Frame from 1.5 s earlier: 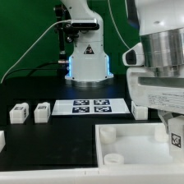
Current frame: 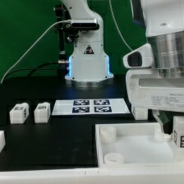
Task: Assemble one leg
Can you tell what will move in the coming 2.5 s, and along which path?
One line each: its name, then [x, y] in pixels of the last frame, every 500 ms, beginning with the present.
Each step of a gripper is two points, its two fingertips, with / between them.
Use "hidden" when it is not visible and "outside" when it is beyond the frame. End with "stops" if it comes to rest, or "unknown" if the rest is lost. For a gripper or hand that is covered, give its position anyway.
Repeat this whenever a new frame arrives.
gripper: [173, 133]/outside [168, 135]/outside [176, 135]/outside [175, 134]/outside [182, 132]/outside [182, 132]/[182, 139]

